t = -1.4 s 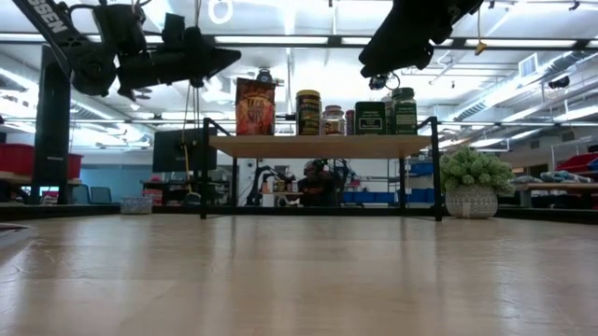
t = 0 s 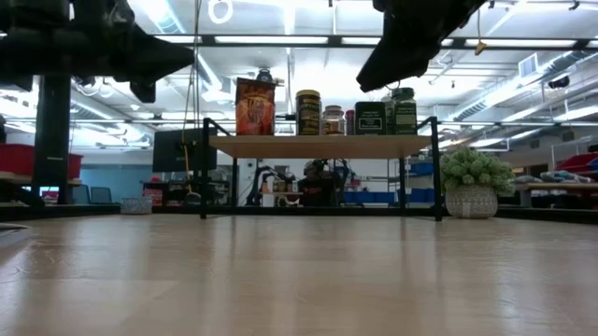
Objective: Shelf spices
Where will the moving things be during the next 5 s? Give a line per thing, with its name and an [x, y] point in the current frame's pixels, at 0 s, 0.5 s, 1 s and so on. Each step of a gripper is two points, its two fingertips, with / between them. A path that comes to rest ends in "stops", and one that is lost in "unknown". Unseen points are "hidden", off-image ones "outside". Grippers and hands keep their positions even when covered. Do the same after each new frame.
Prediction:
robot's left gripper: [194, 59]/[193, 55] [156, 43]/[152, 38] [152, 53]/[148, 48] [152, 58]/[149, 53] [152, 59]/[149, 54] [155, 86]/[152, 83] stops
robot's right gripper: [357, 81]/[361, 90] [368, 96]/[371, 106] [433, 82]/[432, 97] [468, 113]/[462, 125] [489, 76]/[476, 92] [487, 79]/[473, 95] [484, 85]/[471, 99] [483, 79]/[470, 94] [483, 79]/[470, 94] [484, 84]/[471, 98] [485, 143]/[473, 147]

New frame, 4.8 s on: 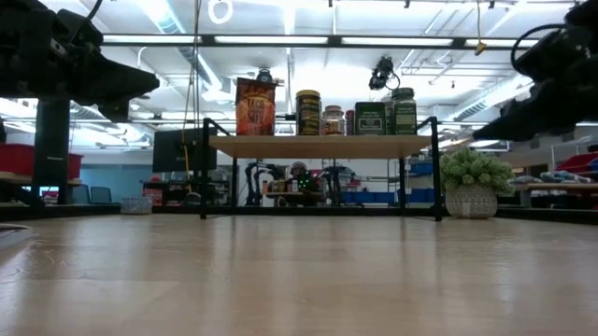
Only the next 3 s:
robot's right gripper: [486, 132]/[474, 137] [485, 145]/[473, 149] [482, 140]/[471, 144] stops

